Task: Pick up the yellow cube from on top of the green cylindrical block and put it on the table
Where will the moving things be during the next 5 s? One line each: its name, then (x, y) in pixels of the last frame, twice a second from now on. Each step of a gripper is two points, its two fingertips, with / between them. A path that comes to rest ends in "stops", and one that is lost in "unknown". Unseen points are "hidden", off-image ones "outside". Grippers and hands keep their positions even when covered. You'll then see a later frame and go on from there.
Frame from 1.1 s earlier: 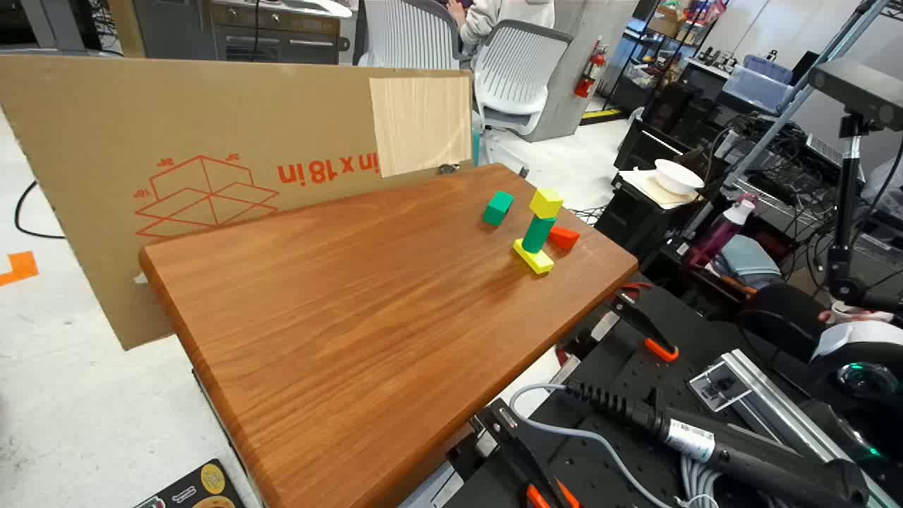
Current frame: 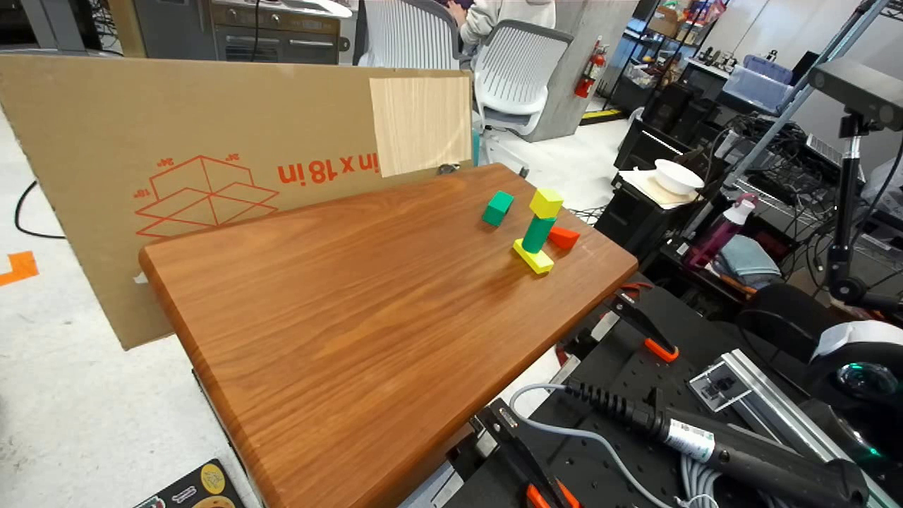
yellow cube: (546, 203) (546, 203) (546, 203) (546, 203) (546, 203) (546, 203) (546, 203) (546, 203) (545, 203) (541, 198) (520, 198)
gripper: outside outside (718, 49)/(677, 16) (631, 125)/(580, 116) (584, 155)/(533, 153) (565, 166)/(514, 167) (571, 183)/(518, 186) (572, 198)/(519, 203) (564, 213)/(526, 217) (553, 215)/(534, 217) (539, 185)/(520, 188)

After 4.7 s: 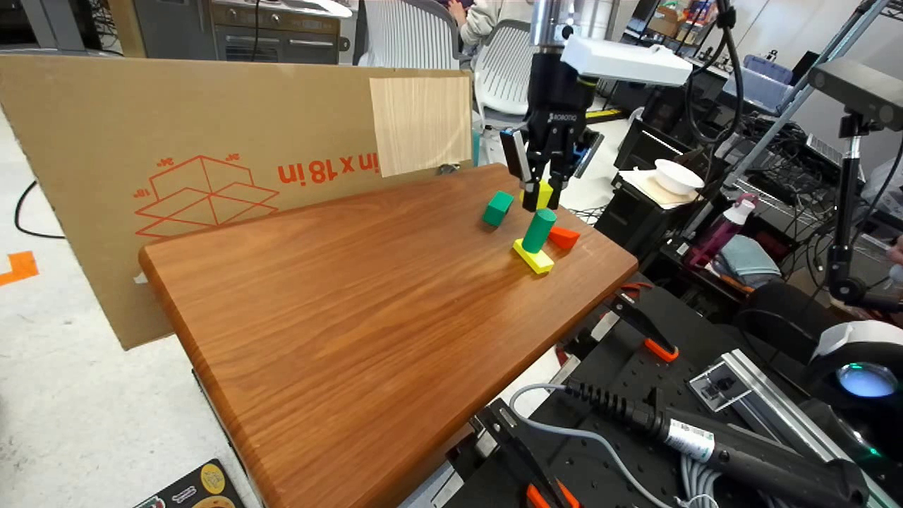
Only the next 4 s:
yellow cube: (539, 195) (503, 201) (466, 208) (472, 252) (476, 286) (472, 290) stops
gripper: (551, 208)/(532, 210) (515, 175)/(496, 180) (482, 211)/(464, 221) (492, 258)/(479, 273) (497, 292)/(486, 309) (491, 294)/(480, 310) (485, 290)/(474, 306) (491, 275)/(464, 311) (531, 201)/(494, 232)

